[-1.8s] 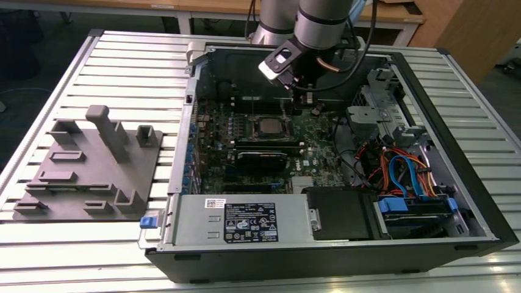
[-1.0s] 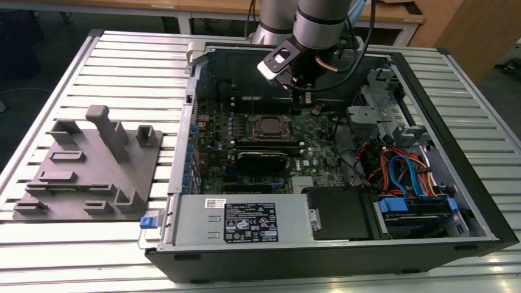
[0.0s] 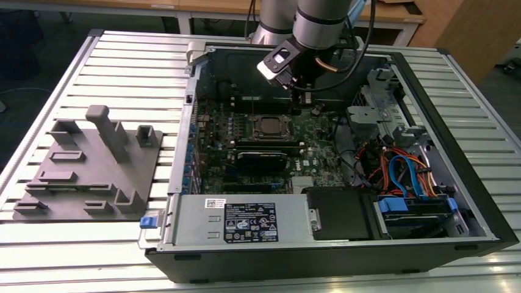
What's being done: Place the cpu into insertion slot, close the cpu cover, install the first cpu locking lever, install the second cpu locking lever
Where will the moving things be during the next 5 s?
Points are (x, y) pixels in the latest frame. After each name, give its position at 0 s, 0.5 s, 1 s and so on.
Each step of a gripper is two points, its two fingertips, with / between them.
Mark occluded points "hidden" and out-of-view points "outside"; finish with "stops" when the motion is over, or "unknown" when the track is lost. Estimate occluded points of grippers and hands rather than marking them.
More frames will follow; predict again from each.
gripper: (293, 119)/(293, 119) (291, 119)/(291, 119) (285, 120)/(285, 120) (280, 121)/(280, 121) (275, 123)/(275, 123) (269, 125)/(269, 125) (266, 126)/(266, 126) (266, 126)/(266, 126) (266, 126)/(266, 126) (266, 126)/(266, 126) (262, 129)/(262, 129)

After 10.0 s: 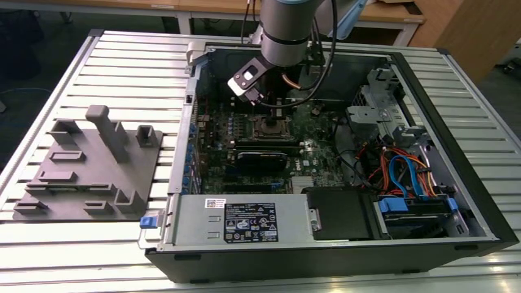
gripper: (270, 129)/(270, 129) (270, 129)/(270, 129) (271, 125)/(271, 125) (271, 120)/(271, 120) (272, 115)/(272, 115) stops

